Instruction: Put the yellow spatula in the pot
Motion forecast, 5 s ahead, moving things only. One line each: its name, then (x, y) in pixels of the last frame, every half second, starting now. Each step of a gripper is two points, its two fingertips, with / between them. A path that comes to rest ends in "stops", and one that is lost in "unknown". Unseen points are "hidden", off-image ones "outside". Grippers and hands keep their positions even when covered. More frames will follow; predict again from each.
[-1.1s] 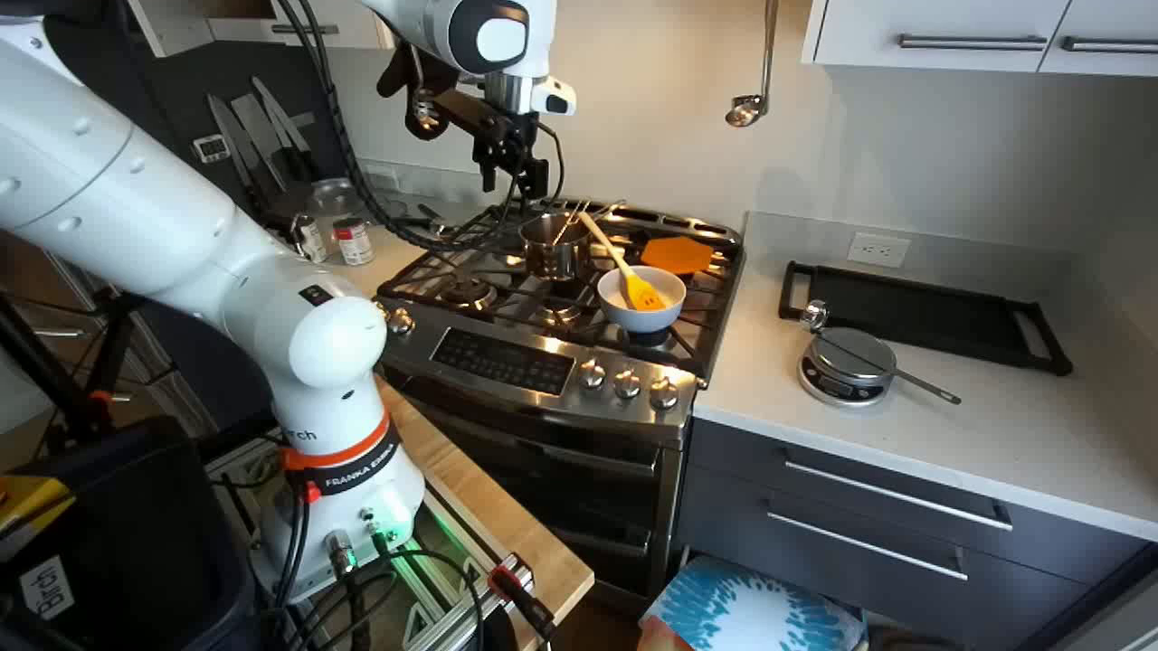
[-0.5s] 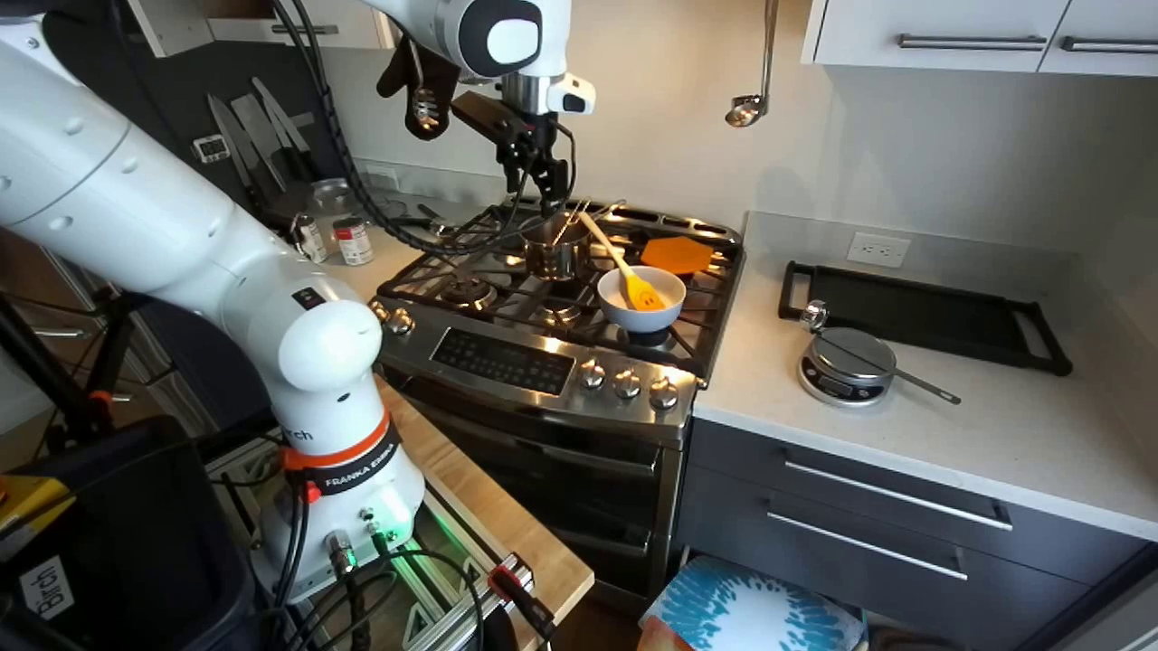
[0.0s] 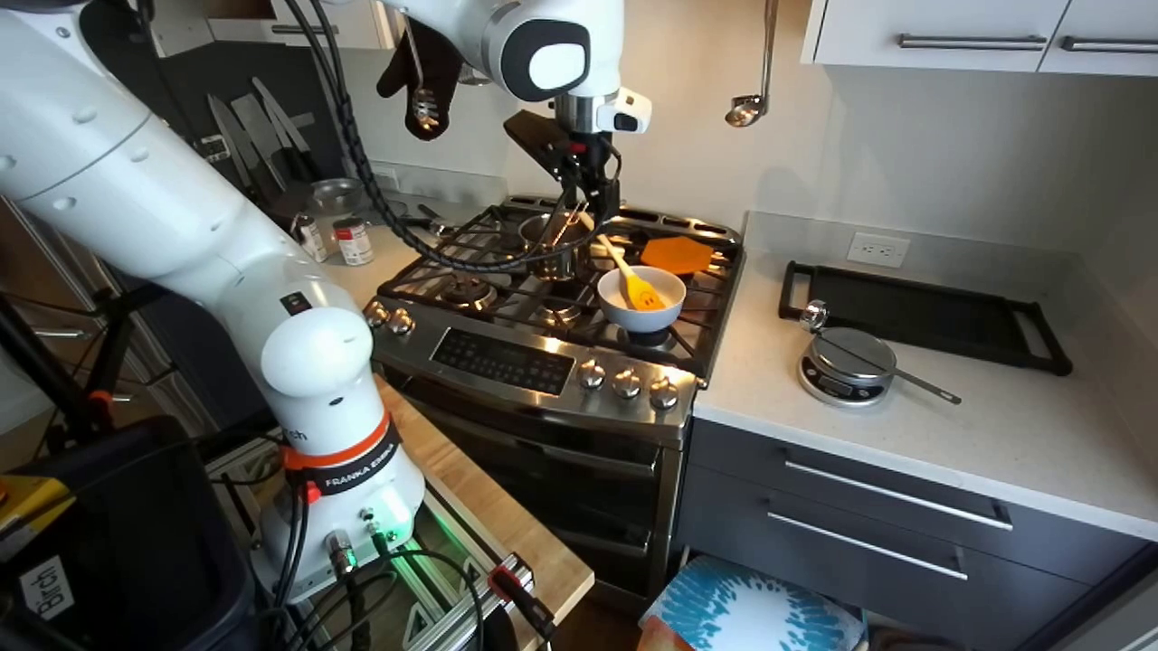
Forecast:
yellow spatula with wooden handle: (626, 269) (626, 269) (626, 269) (626, 269) (626, 269) (626, 269) (627, 270) (631, 273) (630, 253) (633, 191) (622, 169)
gripper: (601, 234)/(572, 208) (628, 234)/(587, 219) (631, 232)/(589, 217) (666, 250)/(619, 244) (674, 240)/(632, 242) (660, 237)/(619, 240) (638, 249)/(605, 251) (626, 256)/(615, 257) (624, 238)/(618, 240) (627, 166)/(621, 170) (623, 156)/(617, 160)

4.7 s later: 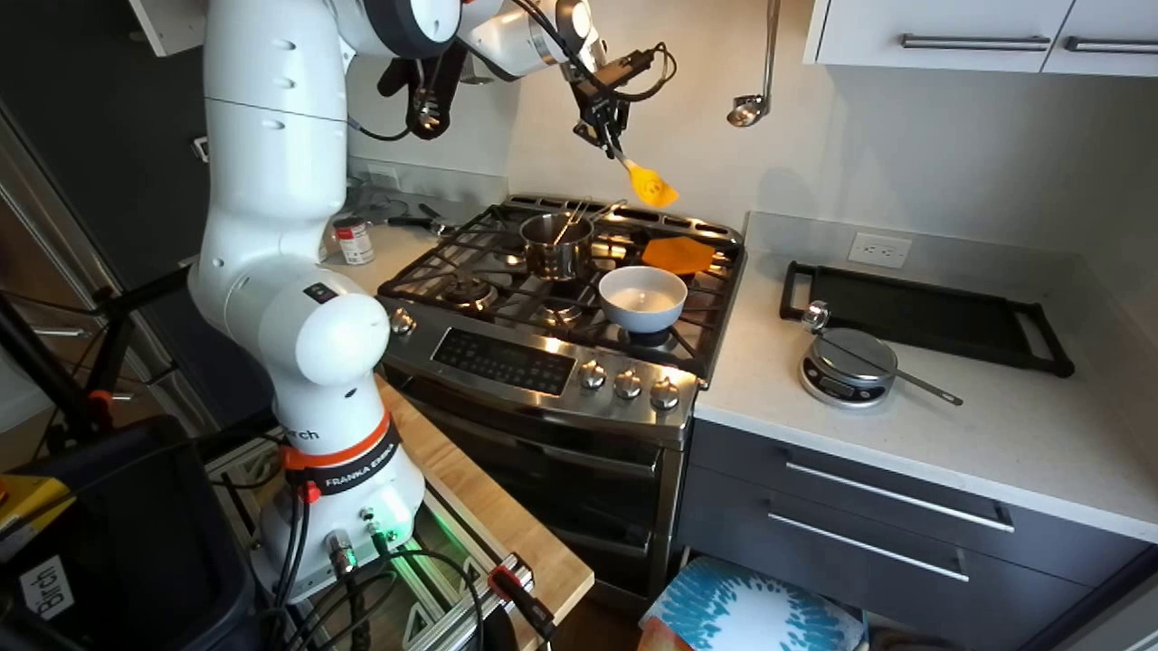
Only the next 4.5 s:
yellow spatula with wooden handle: (633, 170) (616, 169) (598, 167) (581, 167) (562, 170) (558, 185) (557, 200) (554, 210) stops
gripper: (620, 154)/(614, 157) (614, 148)/(609, 152) (580, 141)/(575, 145) (568, 146)/(563, 150) (550, 147)/(544, 150) (549, 162)/(543, 164) (550, 177)/(544, 179) (561, 175)/(536, 181) (572, 161)/(536, 172) (540, 178)/(503, 186)

